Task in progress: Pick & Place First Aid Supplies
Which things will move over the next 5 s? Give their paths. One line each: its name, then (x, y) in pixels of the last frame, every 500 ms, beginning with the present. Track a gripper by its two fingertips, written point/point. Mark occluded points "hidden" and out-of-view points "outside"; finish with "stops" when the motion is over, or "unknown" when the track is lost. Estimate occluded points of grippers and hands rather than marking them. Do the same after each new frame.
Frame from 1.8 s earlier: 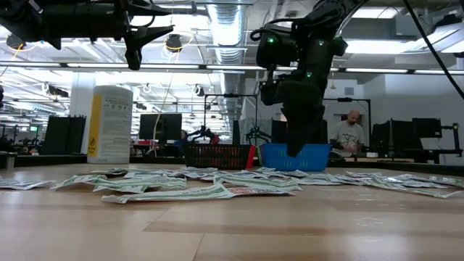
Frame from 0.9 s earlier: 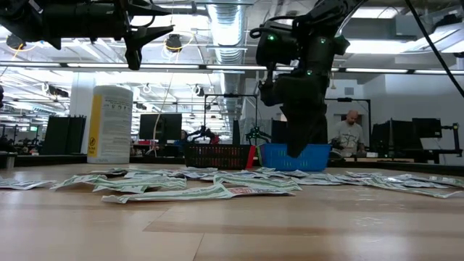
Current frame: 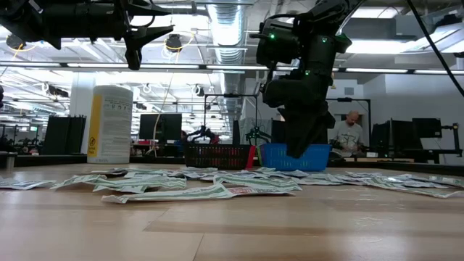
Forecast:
small white packet with red label: (298, 174) (298, 174) (298, 174) (298, 174) (298, 174) (299, 173) (293, 165) (286, 152) (278, 137) (280, 128) (282, 124)
robot's right gripper: (292, 155)/(296, 157) (292, 156)/(302, 158) (288, 169)/(297, 171) (292, 171)/(299, 172) (295, 171)/(297, 172) (296, 171)/(296, 171) (286, 154)/(286, 154) (279, 139)/(279, 139) (271, 126)/(271, 126) (275, 118)/(275, 118) (282, 117)/(282, 117)

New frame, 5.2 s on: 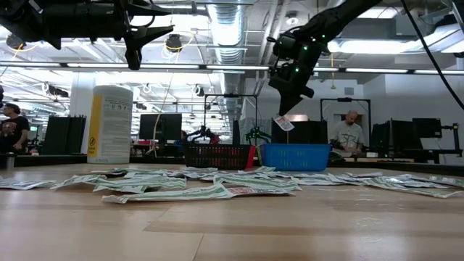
robot's right gripper: (283, 115)/(283, 115) (281, 116)/(283, 116) (293, 116)/(295, 118) (322, 84)/(323, 88) (386, 108)/(381, 114) (424, 160)/(416, 161) (430, 173)/(421, 172) (419, 171)/(411, 170) (418, 180)/(410, 178) (419, 182)/(411, 180) (416, 180)/(416, 180)

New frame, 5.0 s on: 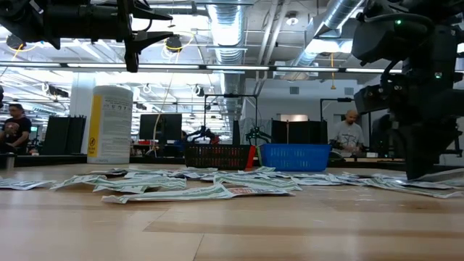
white wrapped bandage: (438, 176) (398, 148) (359, 124) (321, 115) (284, 105) (283, 131) hidden hidden hidden hidden hidden
robot's left gripper: (173, 34)/(173, 20) (173, 34)/(173, 20) (173, 34)/(173, 20) (173, 31)/(172, 16) (173, 29)/(172, 15) (173, 29)/(172, 14) (173, 28)/(172, 13) (173, 29)/(172, 15) (173, 35)/(174, 23) (176, 39)/(177, 27) (177, 41)/(178, 29)
robot's right gripper: (416, 180)/(416, 180) (389, 144)/(389, 144) (332, 118)/(332, 118) (288, 93)/(288, 93) (282, 104)/(282, 104) (282, 126)/(282, 126) (285, 128)/(289, 128) (283, 81)/(286, 83) (349, 98)/(341, 102) (385, 129)/(375, 133) (404, 168)/(387, 170)

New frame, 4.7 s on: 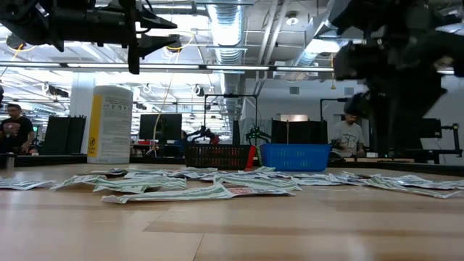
white wrapped bandage: (393, 179) (393, 179) (393, 179) (393, 179) (393, 180) (393, 180) (374, 161) (350, 137) (326, 113) (288, 86) (282, 103)
robot's left gripper: (177, 41)/(177, 29) (177, 41)/(178, 29) (177, 41)/(178, 29) (177, 41)/(178, 29) (178, 39)/(178, 27) (178, 38)/(178, 25) (178, 38)/(178, 25) (178, 38)/(178, 25) (178, 38)/(178, 25) (178, 29)/(176, 14) (176, 22)/(174, 5)
robot's right gripper: (396, 151)/(384, 154) (400, 168)/(381, 169) (389, 168)/(371, 169) (390, 167)/(372, 168) (393, 177)/(376, 175) (396, 197)/(382, 193) (394, 192)/(388, 191) (375, 152)/(370, 152) (321, 109)/(320, 110) (282, 80)/(282, 79) (283, 111)/(284, 110)

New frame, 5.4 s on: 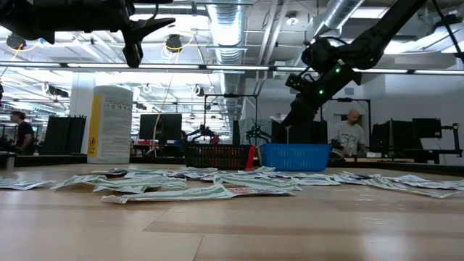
white wrapped bandage: (281, 123) (283, 129) (283, 132) hidden hidden hidden hidden hidden hidden hidden hidden
robot's left gripper: (176, 20)/(173, 3) (186, 59)/(185, 47) (179, 80)/(178, 71) (165, 71)/(164, 62) (165, 70)/(164, 59) (170, 88)/(170, 83) (179, 124)/(176, 124) (179, 152)/(176, 154) (193, 154)/(190, 157) (189, 162)/(188, 164) (188, 163)/(189, 164)
robot's right gripper: (280, 126)/(281, 125) (283, 133)/(284, 132) (285, 136)/(286, 135) (286, 137)/(288, 134) (280, 92)/(285, 91) (285, 67)/(287, 69) (306, 82)/(305, 85) stops

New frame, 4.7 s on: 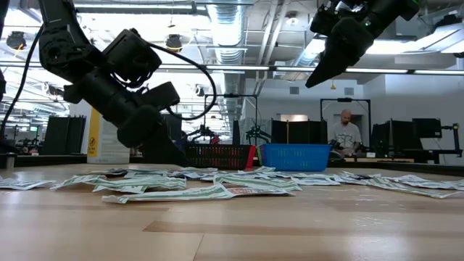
robot's left gripper: (186, 165)/(186, 166) (187, 161)/(189, 164) (182, 168)/(183, 171) (180, 171)/(180, 173) (180, 172)/(180, 172) (185, 168)/(185, 168) (191, 162)/(192, 162) (190, 161)/(191, 164) (184, 169)/(186, 169) (184, 176)/(184, 176) (191, 171)/(191, 171)

